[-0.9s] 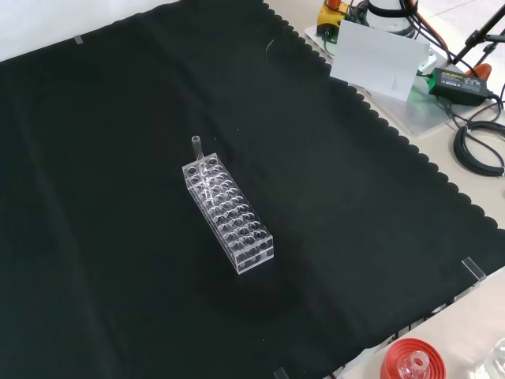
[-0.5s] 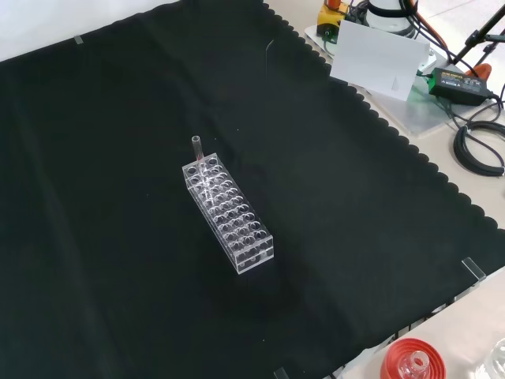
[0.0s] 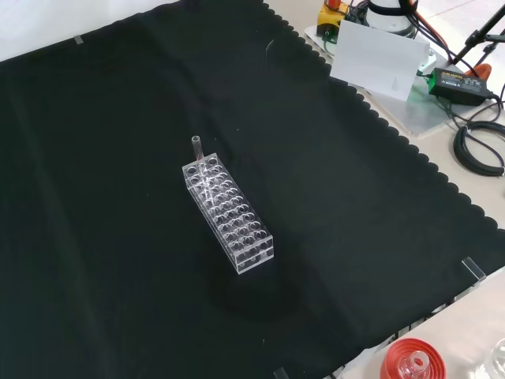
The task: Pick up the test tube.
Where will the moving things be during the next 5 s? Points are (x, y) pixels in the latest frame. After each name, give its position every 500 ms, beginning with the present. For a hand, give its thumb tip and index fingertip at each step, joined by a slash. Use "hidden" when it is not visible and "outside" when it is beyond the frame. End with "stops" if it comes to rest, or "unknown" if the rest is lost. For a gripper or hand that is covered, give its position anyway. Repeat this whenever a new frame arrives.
white five-fingered robot hand: outside outside outside outside outside outside outside (229, 106)/(189, 121) (219, 123)/(181, 138) (218, 131)/(183, 146) (220, 134)/(190, 148)

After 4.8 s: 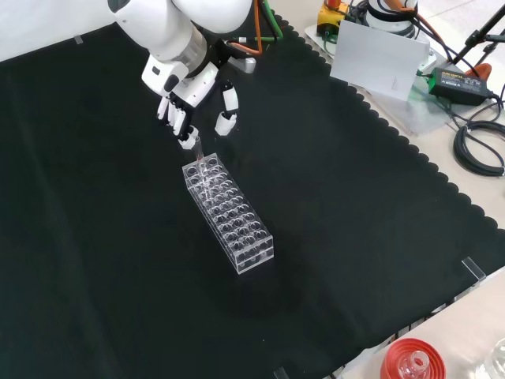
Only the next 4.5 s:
clear glass test tube: (201, 163) (202, 163) (204, 164) (204, 163) (204, 162) (202, 161) (202, 159) (200, 153) (195, 142) (189, 136)
white five-fingered robot hand: (221, 132)/(189, 146) (218, 138)/(191, 151) (215, 144)/(193, 156) (211, 140)/(196, 148) (208, 140)/(196, 146) (205, 137)/(194, 144) (204, 135)/(194, 143) (203, 129)/(192, 137) (199, 117)/(187, 124) (196, 110)/(185, 117)

